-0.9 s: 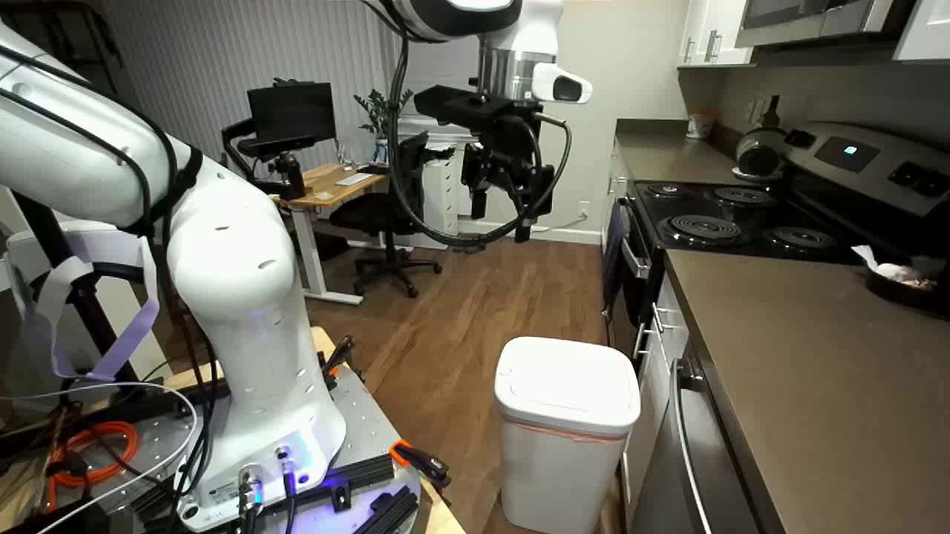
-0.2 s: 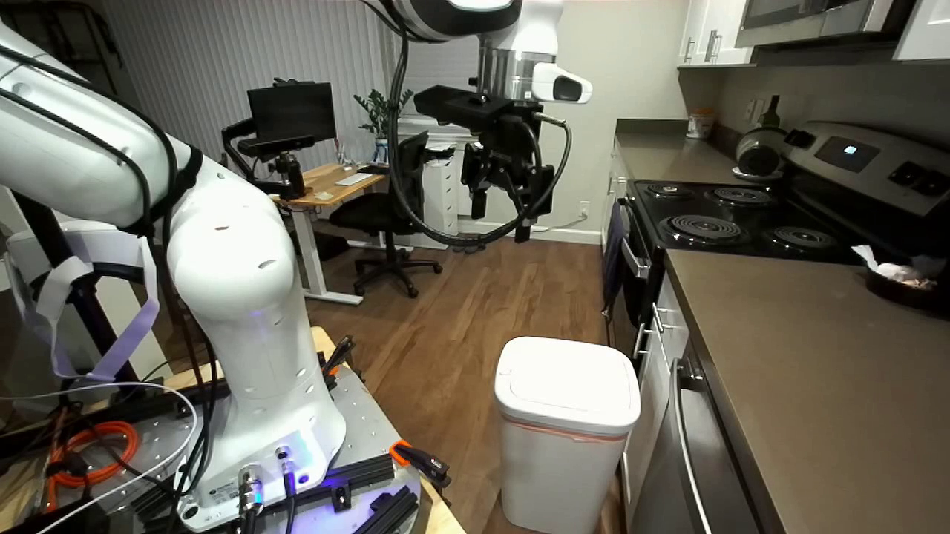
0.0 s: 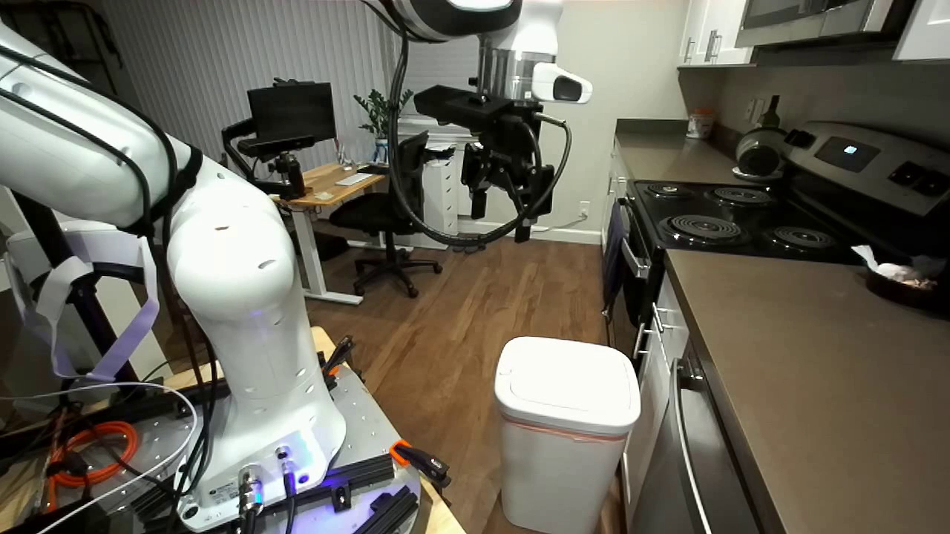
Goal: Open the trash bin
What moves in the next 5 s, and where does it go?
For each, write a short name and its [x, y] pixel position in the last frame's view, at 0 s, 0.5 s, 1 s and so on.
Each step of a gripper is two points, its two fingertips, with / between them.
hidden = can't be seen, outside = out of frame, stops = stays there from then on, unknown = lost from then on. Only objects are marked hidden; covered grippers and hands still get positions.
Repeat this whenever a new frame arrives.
gripper: [520, 242]/[480, 220] [522, 240]/[482, 223] [537, 241]/[499, 228] [544, 245]/[509, 235] [552, 257]/[518, 247] [546, 278]/[513, 267] [543, 312]/[515, 301] [531, 323]/[518, 317] [516, 333]/[515, 332] [508, 345]/[507, 345] [507, 354]/[507, 354]

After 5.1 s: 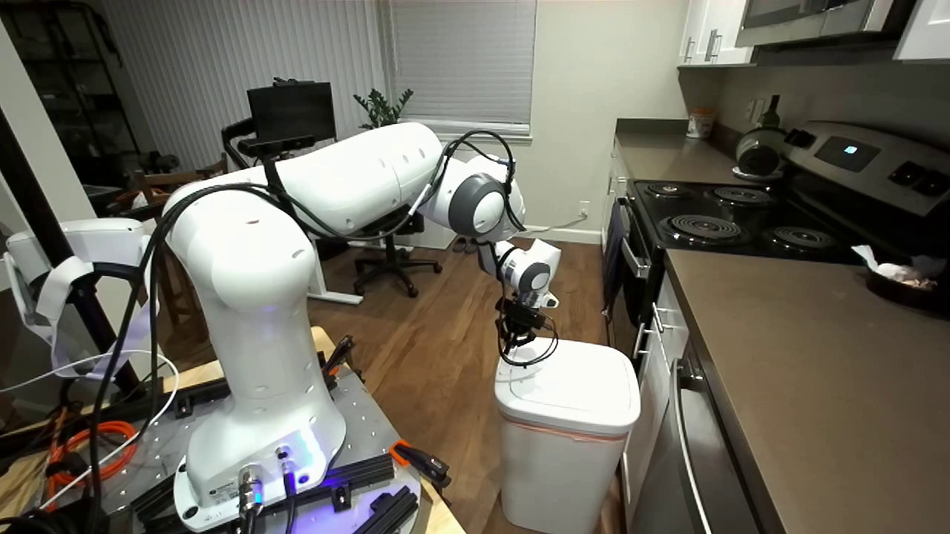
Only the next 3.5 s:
white trash bin lid: [568, 375] [568, 373] [568, 371] [590, 359] [615, 346] [619, 347] [623, 348] [626, 349]
gripper: [507, 354]/[507, 354] [506, 356]/[506, 356] [508, 359]/[508, 359] [514, 349]/[514, 349] [521, 321]/[521, 321] [526, 293]/[521, 293] [519, 279]/[498, 277] [520, 275]/[489, 270]

